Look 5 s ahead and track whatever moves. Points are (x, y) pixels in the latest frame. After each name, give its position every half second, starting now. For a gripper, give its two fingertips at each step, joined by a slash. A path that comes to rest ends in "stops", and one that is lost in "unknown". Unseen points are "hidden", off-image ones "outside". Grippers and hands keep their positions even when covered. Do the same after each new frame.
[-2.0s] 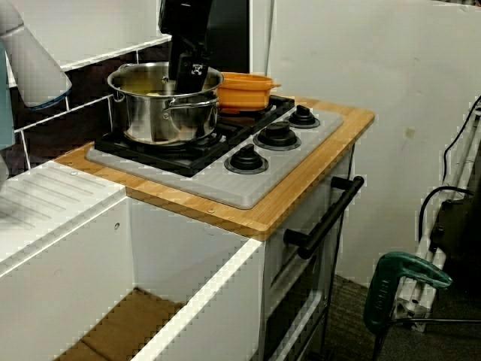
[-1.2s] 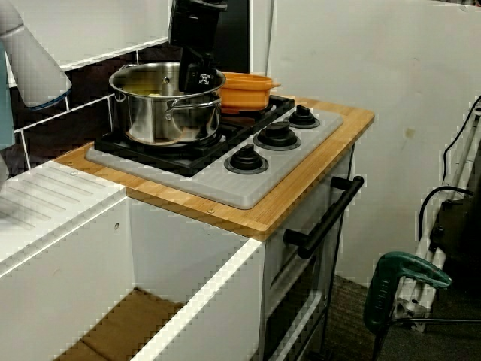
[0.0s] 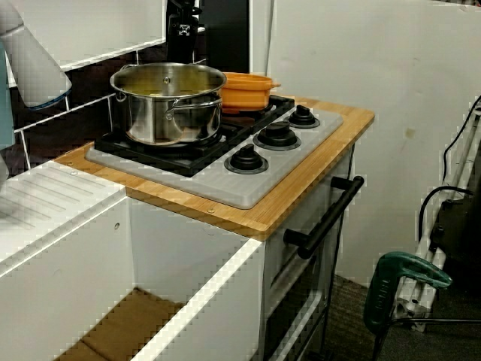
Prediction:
black robot gripper: (179, 66)/(176, 55) (203, 58)/(208, 49) (226, 52)/(237, 45) (245, 51)/(261, 43) (243, 59)/(264, 53) (244, 64)/(265, 58) (247, 74)/(267, 67) (249, 84)/(268, 76) (249, 94)/(267, 85) (249, 93)/(261, 87) (248, 89)/(256, 85)

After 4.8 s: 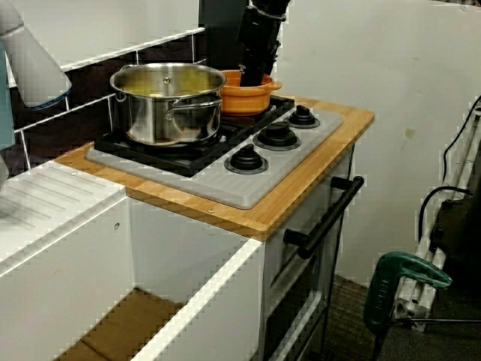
orange plastic pot: (241, 92) (239, 87) (240, 82) (243, 77) (245, 68) (242, 53) (238, 32) (231, 27) (222, 23) (209, 24) (197, 31)
black robot gripper: (249, 92)/(257, 88) (247, 84)/(254, 80) (248, 78)/(254, 74) (252, 72)/(258, 69) (254, 63)/(259, 59) (253, 48)/(258, 44) (250, 27)/(255, 23) (242, 21)/(247, 18) (231, 18)/(238, 15) (218, 20)/(225, 17) (206, 28)/(212, 24)

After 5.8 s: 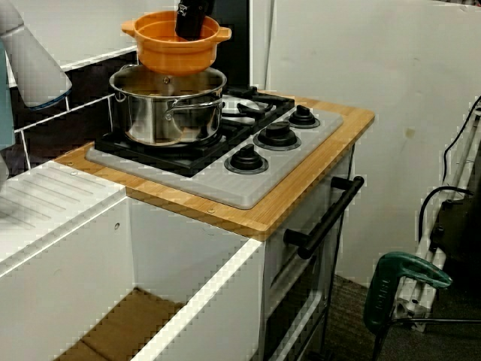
orange plastic pot: (177, 43) (185, 36) (200, 44) (218, 57) (235, 69) (241, 77) (243, 82) (244, 88) stops
black robot gripper: (186, 39)/(192, 35) (195, 32)/(201, 28) (210, 41)/(216, 37) (227, 54)/(233, 50) (243, 66)/(250, 62) (249, 74)/(255, 71) (247, 81)/(256, 77) (244, 88)/(255, 82) (241, 87)/(255, 80) (241, 75)/(256, 66) (241, 62)/(256, 53)

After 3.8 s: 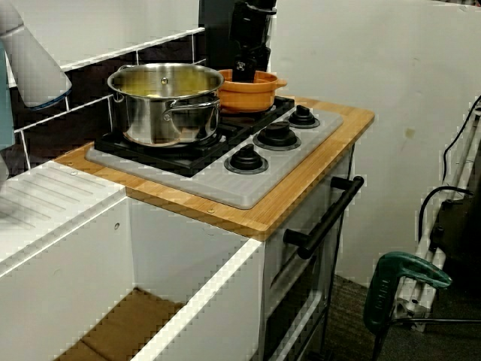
black robot gripper: (241, 92)/(255, 86) (241, 80)/(255, 72) (241, 67)/(256, 58) (233, 52)/(251, 44) (217, 37)/(238, 30) (200, 39)/(223, 31) (183, 50)/(210, 41) (167, 60)/(196, 50) (157, 70)/(189, 60) (158, 81)/(191, 71) (157, 97)/(188, 88)

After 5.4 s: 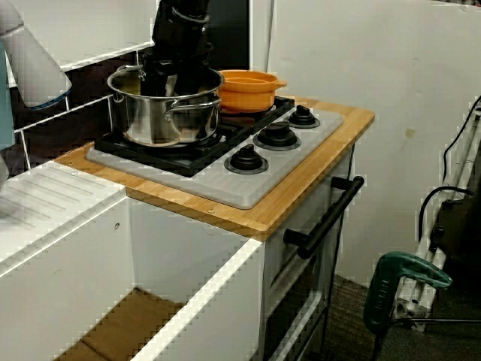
steel pot: (166, 105) (162, 105) (158, 105) (156, 105) (153, 106) (151, 106) (149, 106) (143, 107) (143, 108) (145, 109) (147, 111)
black robot gripper: (156, 111)/(184, 103) (150, 111)/(179, 104) (147, 113)/(175, 105) (145, 116)/(174, 109) (143, 120)/(174, 113) (141, 122)/(173, 115) (139, 125)/(171, 117) (138, 130)/(168, 122) (141, 130)/(164, 123) (145, 129)/(161, 123) (149, 129)/(157, 123)

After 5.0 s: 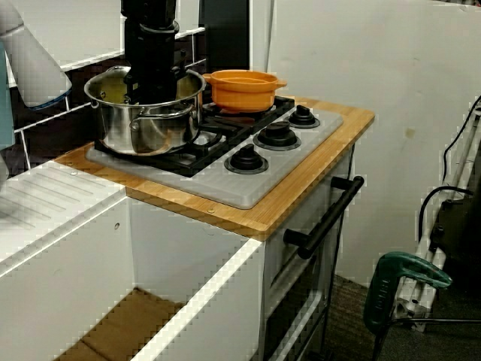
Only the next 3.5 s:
black robot gripper: (149, 129)/(157, 123) (154, 114)/(161, 110) (155, 96)/(162, 93) (155, 78)/(162, 76) (159, 65)/(166, 63) (164, 53)/(173, 51) (175, 45)/(194, 38) (186, 49)/(212, 38)

